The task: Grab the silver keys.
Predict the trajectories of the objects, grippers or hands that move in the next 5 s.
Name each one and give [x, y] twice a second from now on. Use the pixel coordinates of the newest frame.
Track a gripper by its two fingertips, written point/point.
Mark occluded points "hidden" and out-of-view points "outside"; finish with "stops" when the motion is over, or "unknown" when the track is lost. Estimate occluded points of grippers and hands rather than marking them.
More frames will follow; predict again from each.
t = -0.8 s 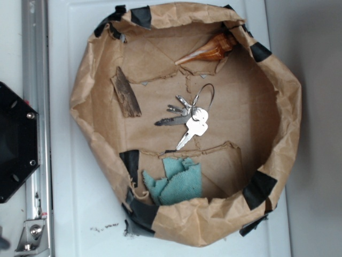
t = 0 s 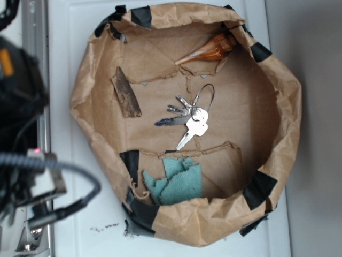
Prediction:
black robot gripper: [3, 147]/[35, 110] [28, 120]/[60, 85] [33, 115]/[65, 80] [72, 106]/[103, 74] [118, 103]/[147, 74] [153, 106]/[181, 79] [171, 117]/[198, 89] [178, 113]/[204, 87] [169, 113]/[195, 87] [168, 113]/[193, 89] [174, 115]/[198, 92]

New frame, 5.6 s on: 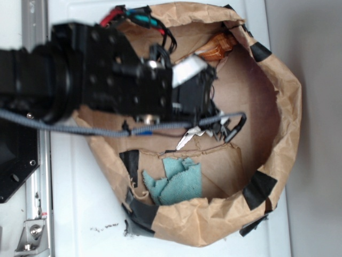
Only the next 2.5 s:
silver keys on a wire ring: [189, 117] [187, 117] [186, 118] [173, 117] hidden hidden
black robot gripper: [181, 118]/[203, 96] [183, 115]/[197, 101] [185, 113]/[192, 107] [173, 112]/[179, 106] [161, 99]/[168, 92] [191, 94]/[199, 87]

